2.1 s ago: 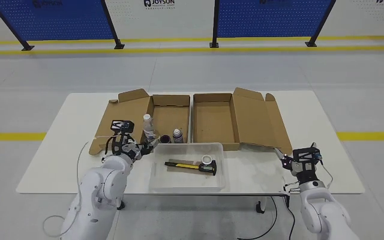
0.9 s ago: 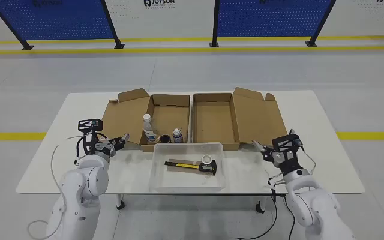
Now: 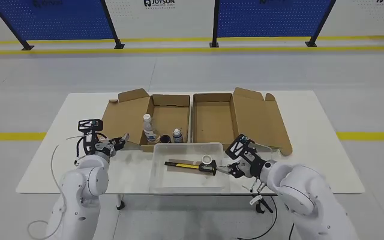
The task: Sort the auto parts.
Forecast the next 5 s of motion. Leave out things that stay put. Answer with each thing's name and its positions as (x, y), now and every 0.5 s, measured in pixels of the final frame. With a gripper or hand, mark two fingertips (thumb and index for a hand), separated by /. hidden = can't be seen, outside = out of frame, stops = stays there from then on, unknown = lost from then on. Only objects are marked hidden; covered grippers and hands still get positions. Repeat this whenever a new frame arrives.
robot's right gripper: (218, 166)/(244, 140) (218, 166)/(244, 140) (201, 171)/(221, 140) (198, 169)/(213, 141) (199, 169)/(205, 154) (196, 167)/(202, 153) (197, 171)/(203, 157) (195, 177)/(200, 163) (195, 176)/(202, 161) (196, 176)/(202, 163) (198, 178)/(204, 166)

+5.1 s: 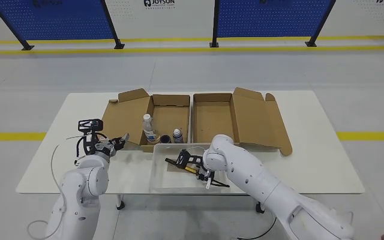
yellow and black digital caliper: (191, 170) (191, 170) (191, 170) (190, 168) (187, 162) (183, 157) (185, 148) (193, 132) (211, 109) (220, 110) (223, 114)
robot's right gripper: (199, 178)/(204, 166) (200, 178)/(205, 167) (199, 178)/(205, 163) (199, 177)/(203, 167) (195, 171)/(198, 164) (191, 166)/(195, 160) (191, 153)/(197, 149) (195, 143)/(201, 140) (220, 112)/(227, 111) (225, 116)/(232, 116) (224, 123)/(231, 124)

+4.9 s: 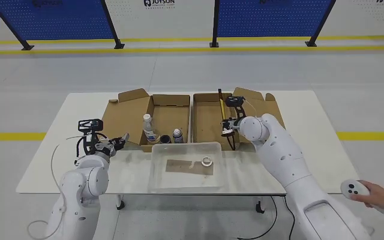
yellow and black digital caliper: (223, 114) (224, 116) (225, 123) (226, 127) stops
hand on the right: (350, 196)/(357, 181) (350, 196)/(358, 179) (358, 194)/(362, 178) (362, 194)/(365, 176) outside outside outside outside outside outside outside
robot's right gripper: (224, 123)/(231, 123) (225, 125)/(232, 125) (223, 124)/(235, 125) (213, 116)/(228, 112) (195, 151)/(214, 133) (195, 168)/(211, 152) (198, 165)/(213, 150) (195, 171)/(210, 155) (192, 173)/(205, 158) (186, 175)/(197, 160) (196, 165)/(204, 154)

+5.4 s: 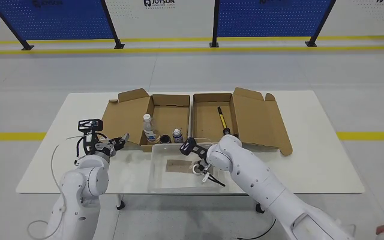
white tape roll: (197, 169) (198, 169) (198, 169) (195, 166) (189, 159) (189, 147) (196, 135) (220, 113) (221, 119) (218, 131) (217, 135)
hand on the right: outside outside outside outside outside outside outside (358, 188)/(365, 172) (356, 198)/(359, 181) (354, 208)/(353, 190) (368, 201)/(362, 182)
robot's right gripper: (198, 166)/(206, 157) (199, 169)/(207, 158) (200, 167)/(206, 159) (200, 161)/(200, 161) (190, 155)/(191, 154) (191, 142)/(192, 141) (197, 136)/(198, 136) (230, 105)/(230, 105) (225, 124)/(226, 124) (220, 128)/(225, 127) (209, 122)/(228, 120)

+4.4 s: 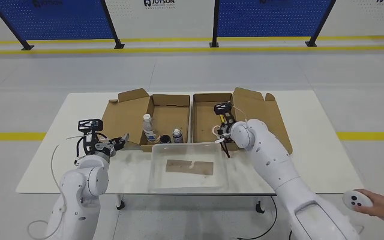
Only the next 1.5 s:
hand on the right: (353, 208)/(353, 190) (366, 202)/(360, 184) outside outside
robot's right gripper: (221, 128)/(225, 127) (212, 125)/(227, 122) (216, 107)/(242, 108) (254, 115)/(277, 119)

